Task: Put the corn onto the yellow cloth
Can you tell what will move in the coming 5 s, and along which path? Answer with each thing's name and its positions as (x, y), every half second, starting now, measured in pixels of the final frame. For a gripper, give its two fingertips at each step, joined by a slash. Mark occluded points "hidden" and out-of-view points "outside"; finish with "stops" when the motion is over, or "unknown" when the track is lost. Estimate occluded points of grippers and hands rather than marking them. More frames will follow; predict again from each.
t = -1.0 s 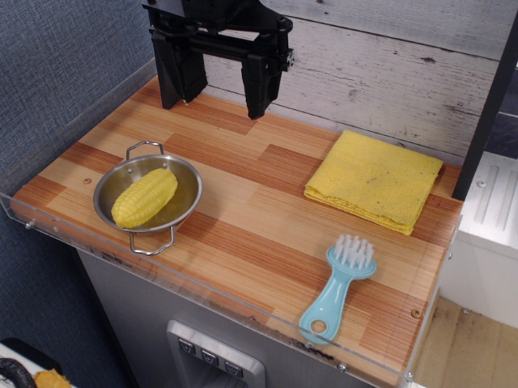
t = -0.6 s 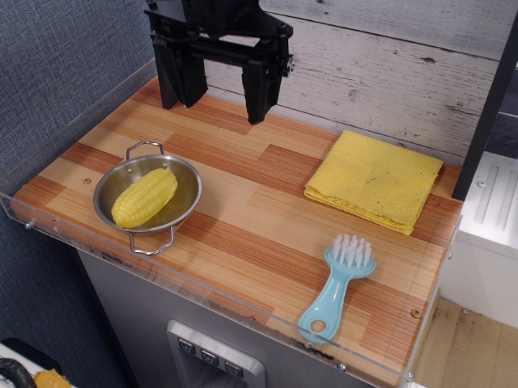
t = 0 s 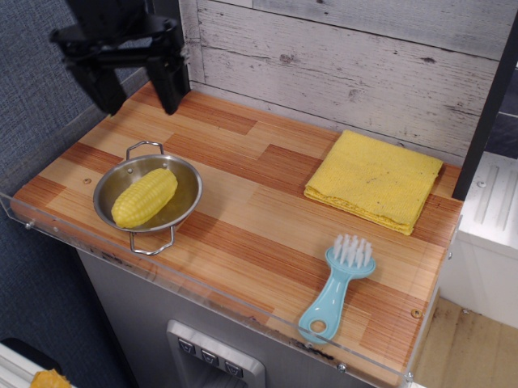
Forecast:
yellow toy corn: (144, 198) (144, 198) (144, 198) (144, 198) (146, 198) (154, 193) (162, 188) (165, 189) (157, 175) (169, 115) (274, 126)
black robot gripper: (113, 113)/(171, 113) (105, 152)/(162, 154) (107, 169)/(163, 171) (115, 183)/(171, 186) (119, 198)/(175, 203) (126, 214)/(182, 219) (138, 225)/(192, 231) (146, 225)/(190, 232) (136, 216)/(175, 217) (143, 157)/(181, 153) (244, 165)/(282, 164)

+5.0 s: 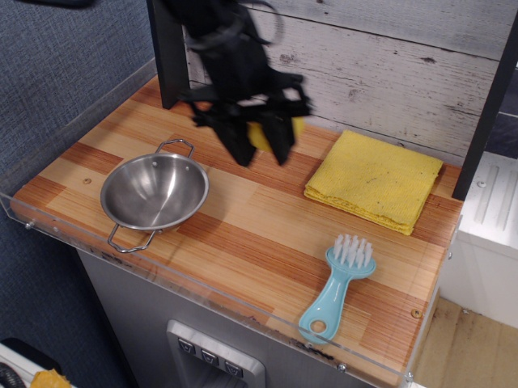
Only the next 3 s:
yellow toy corn: (274, 126) (315, 154) (346, 141) (367, 148) (368, 164) stops
black robot gripper: (244, 165)/(282, 164) (292, 195)/(331, 197) (322, 182)/(362, 185) (345, 187)/(383, 192) (346, 202)/(383, 208) (304, 177)/(359, 181) (251, 139)/(318, 138)

